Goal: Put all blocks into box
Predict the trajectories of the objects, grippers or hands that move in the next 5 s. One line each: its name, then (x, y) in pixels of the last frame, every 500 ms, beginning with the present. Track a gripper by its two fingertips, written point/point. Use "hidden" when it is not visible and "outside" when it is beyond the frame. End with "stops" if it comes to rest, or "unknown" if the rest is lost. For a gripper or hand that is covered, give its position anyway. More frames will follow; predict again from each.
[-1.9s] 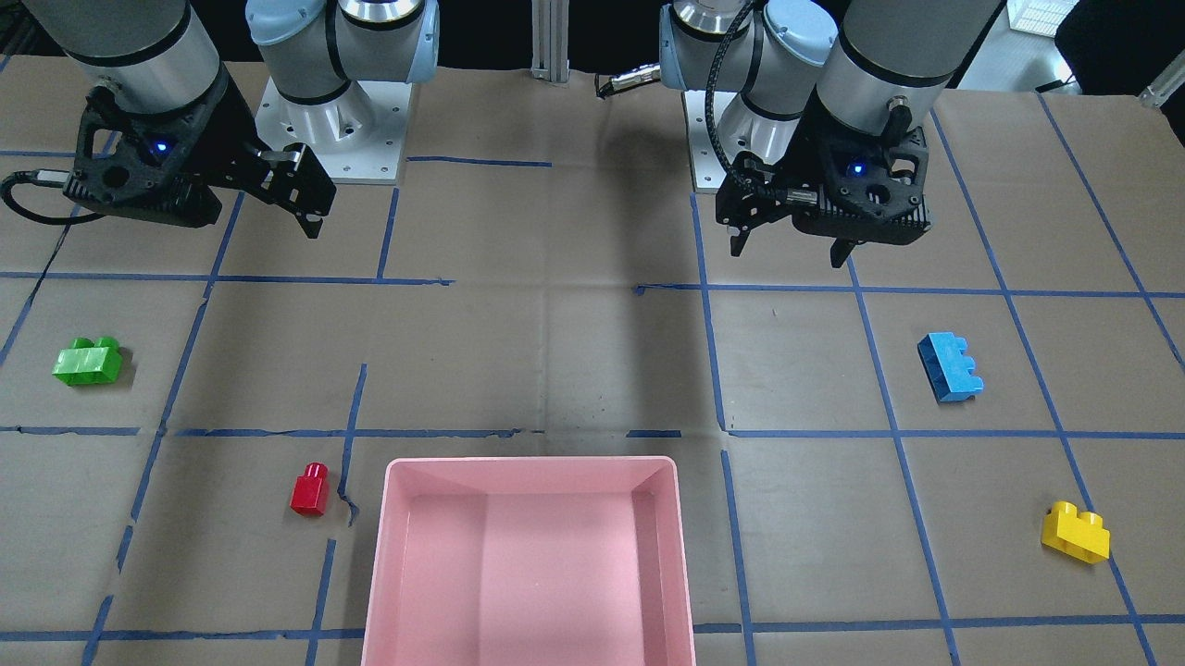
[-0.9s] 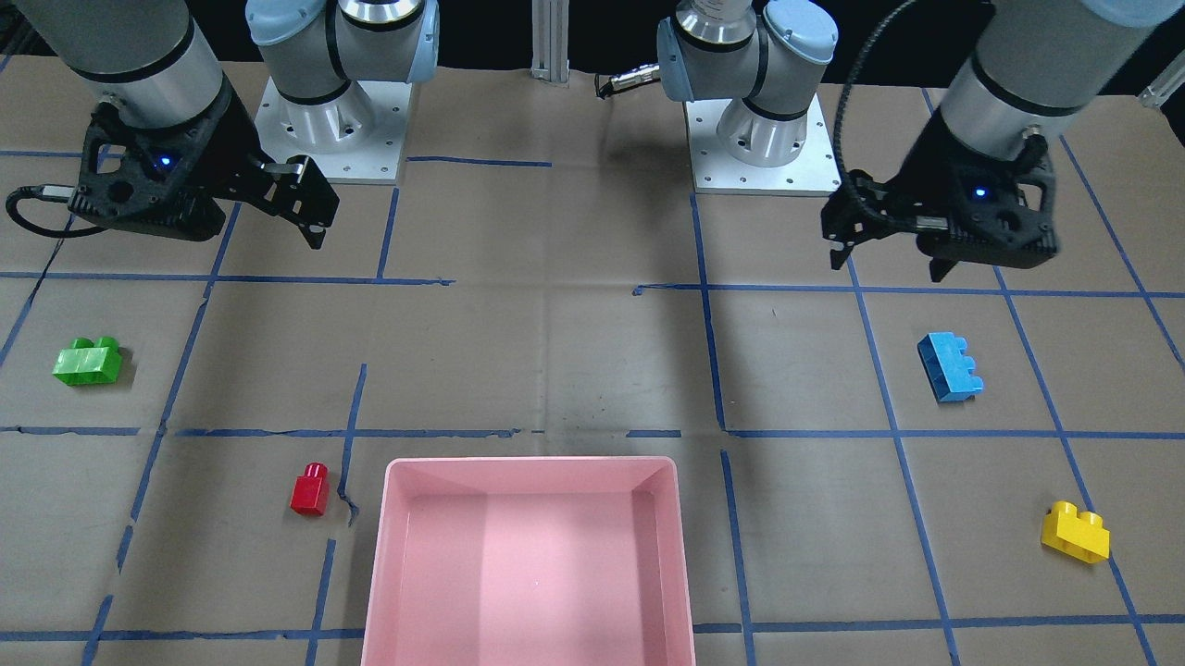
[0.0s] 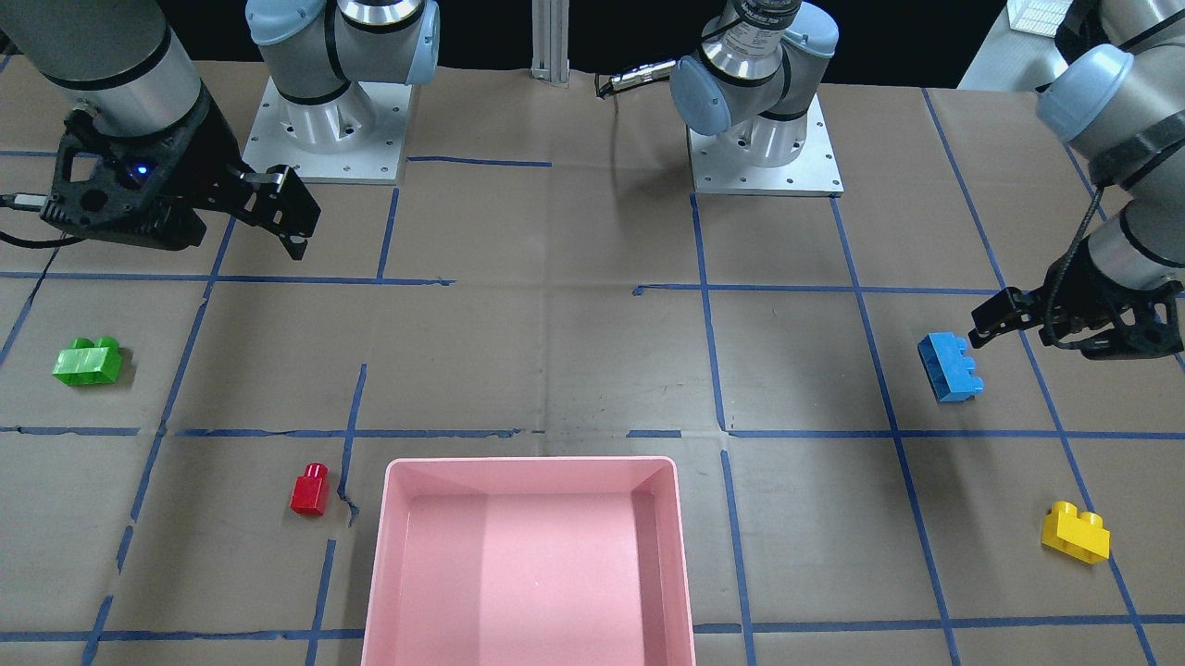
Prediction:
blue block: (950, 366) (953, 367) (956, 367) (959, 368) hidden hidden hidden hidden (583, 551) stops
green block: (89, 361) (89, 361) (89, 361) (89, 361) (89, 361) (89, 361) (89, 361) (87, 362) (77, 365) (48, 376) (41, 377)
robot's left gripper: (1036, 341)/(971, 343) (991, 369)/(933, 368) (969, 377)/(919, 375) (974, 377)/(936, 376) (975, 439)/(930, 436) (814, 538)/(761, 521) (627, 555)/(581, 525) (651, 576)/(582, 534) (892, 562)/(803, 539) (1086, 519)/(1007, 519) (1152, 528)/(1078, 528)
robot's right gripper: (296, 248)/(204, 237) (160, 255)/(65, 251) (24, 246)/outside (31, 290)/outside (90, 337)/(19, 343) (111, 360)/(43, 369) (120, 365)/(53, 375) (123, 368)/(63, 376) (116, 370)/(69, 376) (93, 383)/(39, 389) (85, 382)/(29, 388)

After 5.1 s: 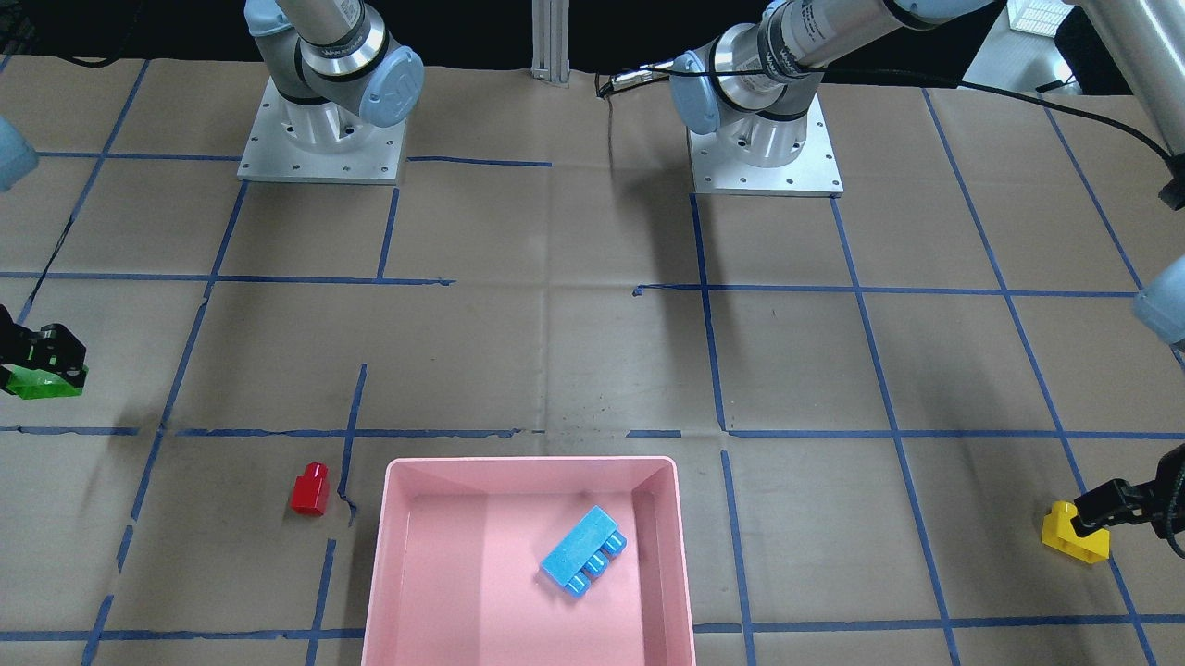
robot's left gripper: (1151, 532)/(1077, 529) (1134, 545)/(1060, 506) (1123, 532)/(1067, 472) (1131, 560)/(1078, 496) (1122, 574)/(1075, 508) (1101, 570)/(1070, 504) (1086, 559)/(1064, 494) (1086, 549)/(1068, 485) (1081, 552)/(1065, 489) (1069, 546)/(1058, 502) (1075, 542)/(1062, 499)

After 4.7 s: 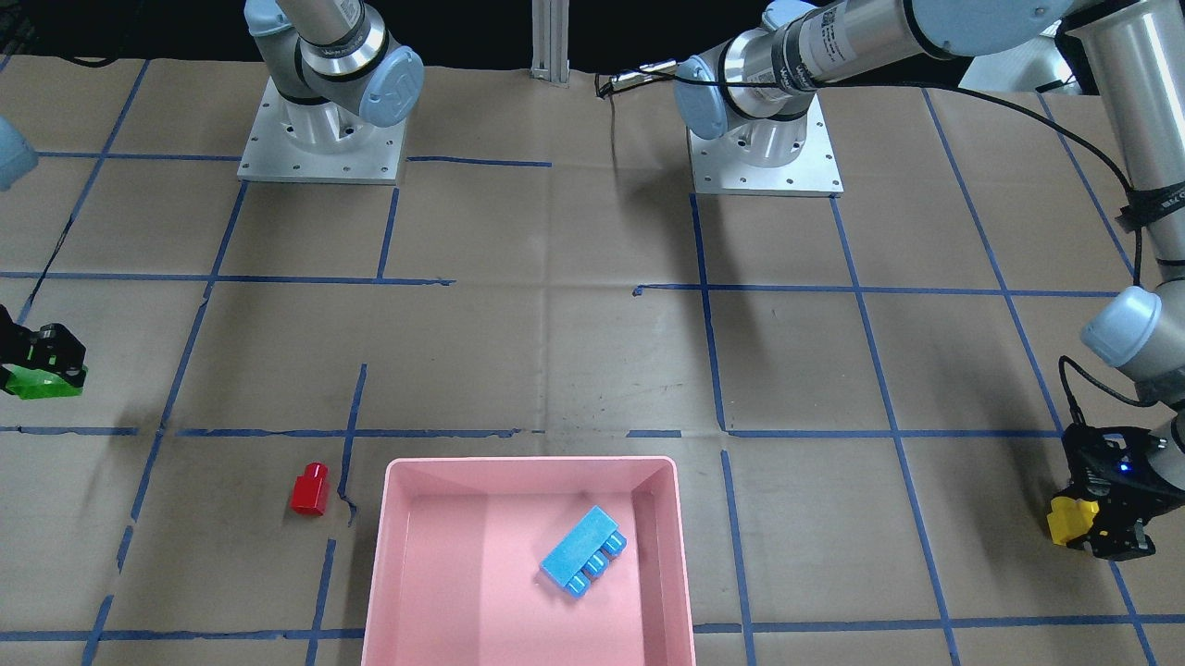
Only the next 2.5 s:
yellow block: (1076, 522) (1040, 532) (1005, 543) (986, 549) stops
robot's left gripper: (1072, 544)/(1061, 503) (1062, 544)/(1047, 500) (1009, 560)/(997, 512) (1005, 571)/(988, 503) (1017, 531)/(986, 457) (1006, 429)/(947, 360)

